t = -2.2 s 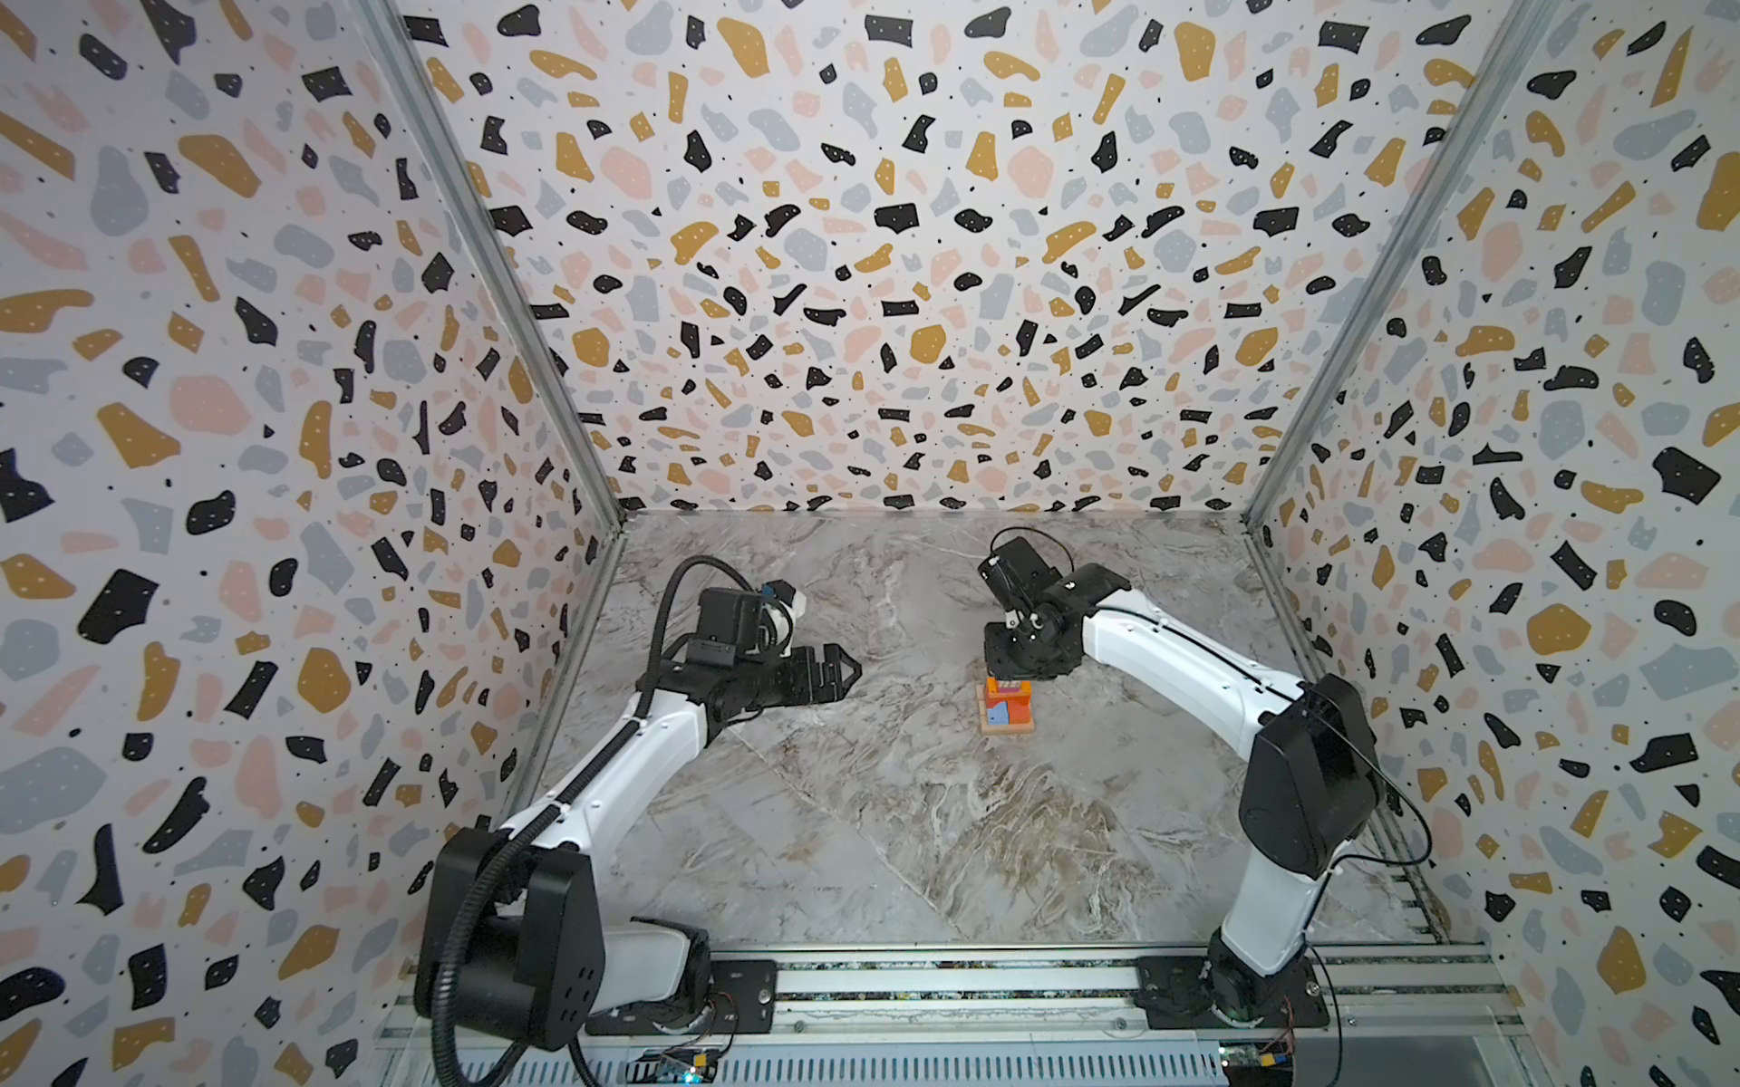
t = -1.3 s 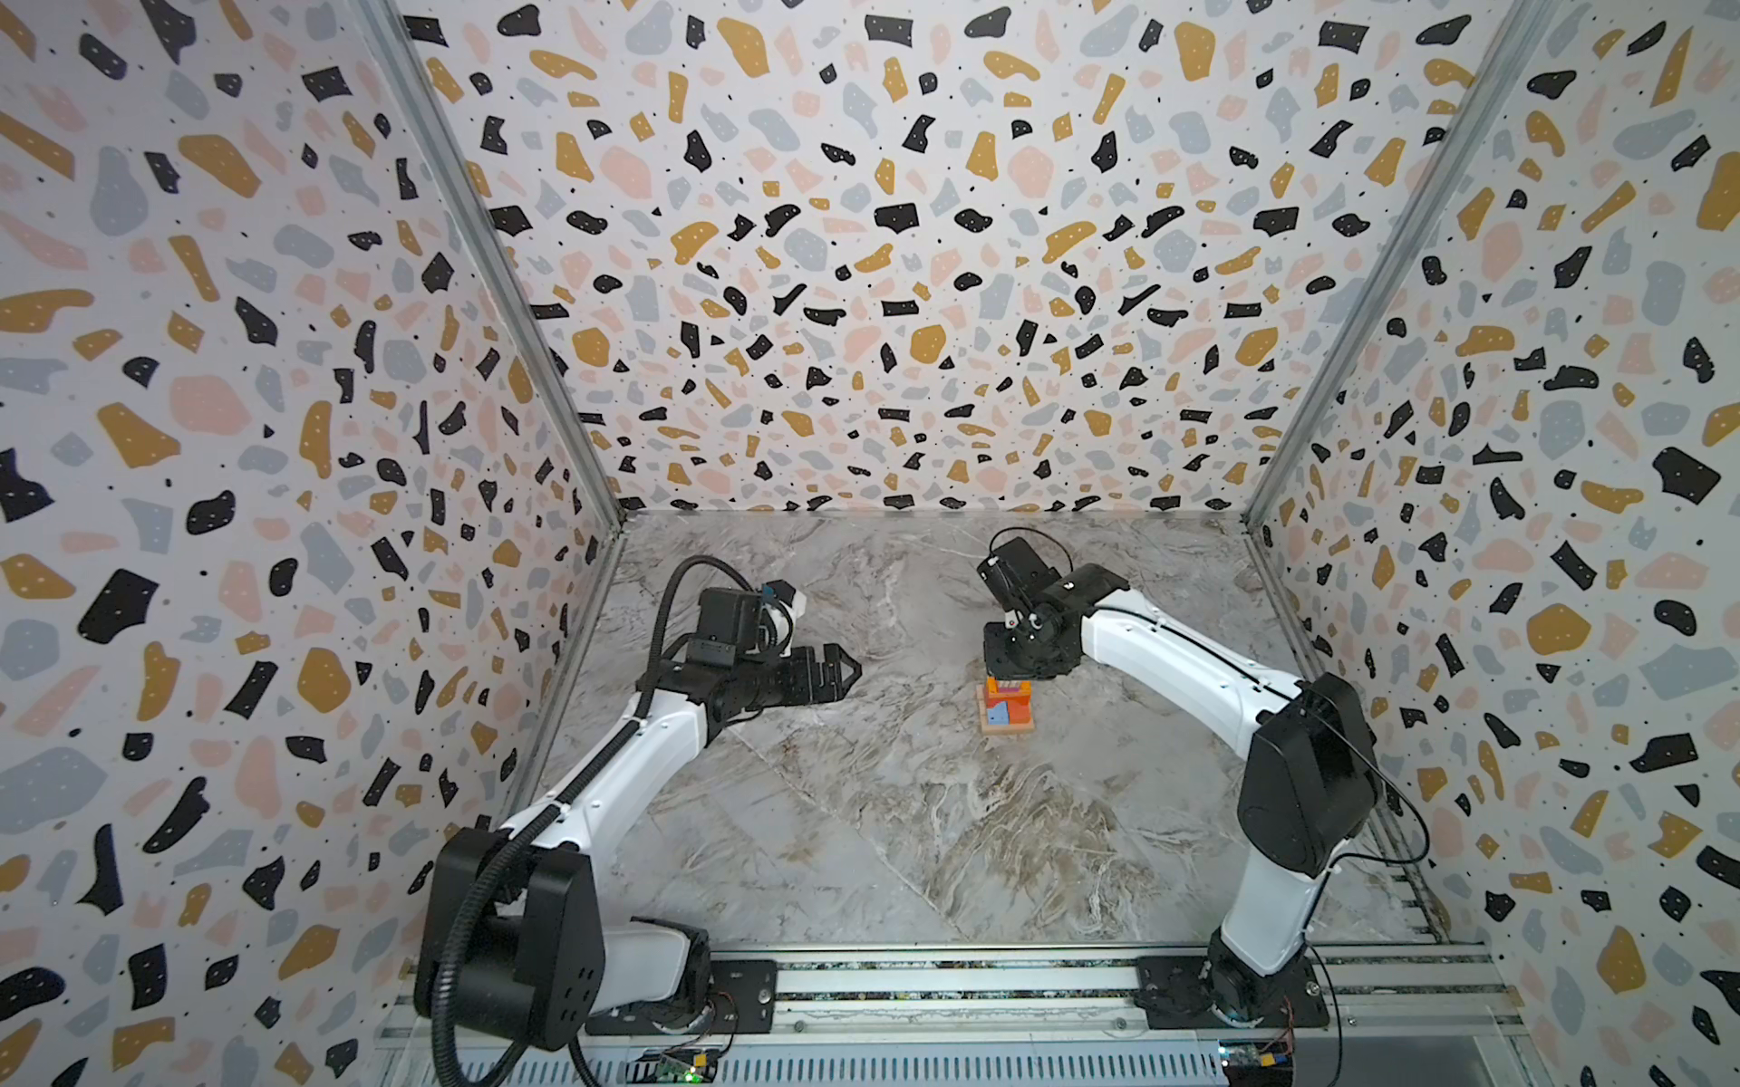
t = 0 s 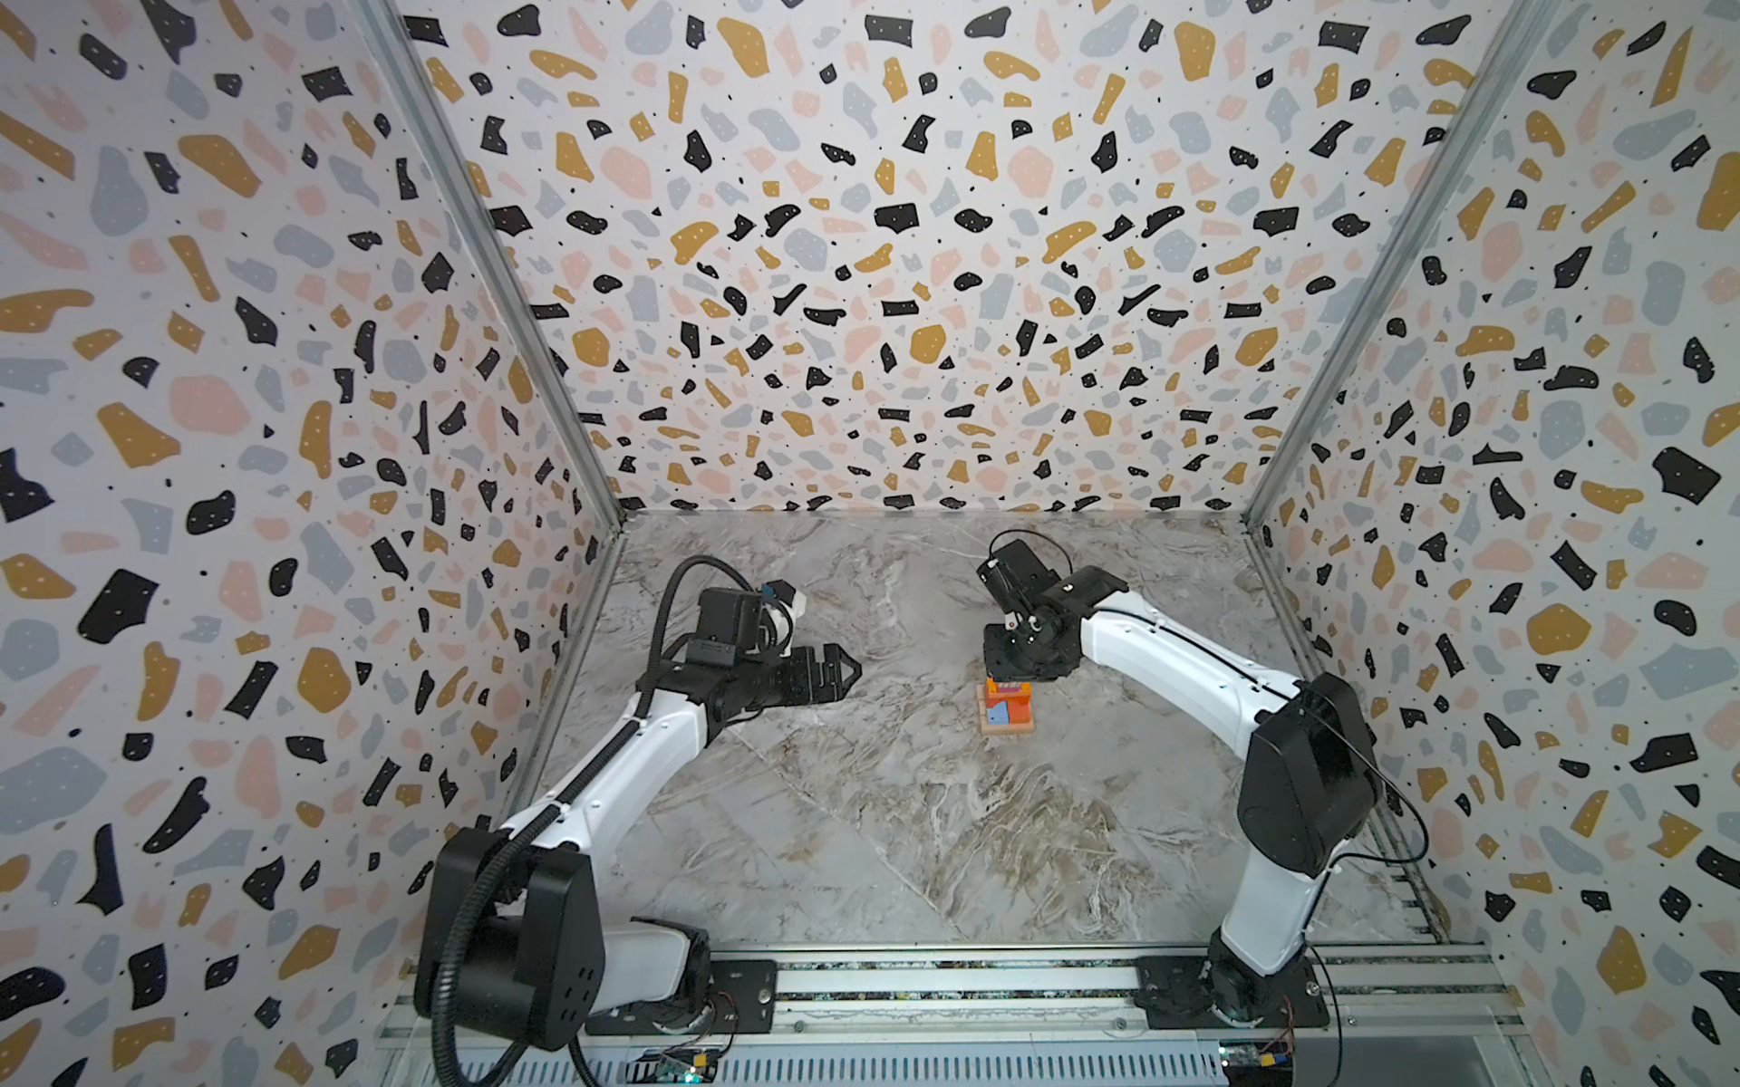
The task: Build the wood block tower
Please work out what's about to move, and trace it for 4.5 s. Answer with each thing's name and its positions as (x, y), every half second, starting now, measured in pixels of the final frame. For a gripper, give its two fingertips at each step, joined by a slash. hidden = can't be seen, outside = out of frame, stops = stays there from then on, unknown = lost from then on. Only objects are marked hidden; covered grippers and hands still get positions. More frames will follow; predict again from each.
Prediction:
left gripper: (859, 666)/(856, 679) (859, 666)/(856, 679) (859, 666)/(856, 679) (830, 641)/(829, 672) (782, 642)/(801, 669) (721, 661)/(772, 670) (661, 679)/(742, 671) (652, 683)/(733, 669) (643, 687)/(724, 668) (634, 690)/(715, 666)
right gripper: (995, 674)/(1022, 674) (995, 674)/(1022, 674) (976, 674)/(1044, 671) (1067, 655)/(1089, 623) (1116, 652)/(1140, 623) (1136, 662)/(1197, 655) (1156, 671)/(1253, 688) (1152, 668)/(1249, 684) stops

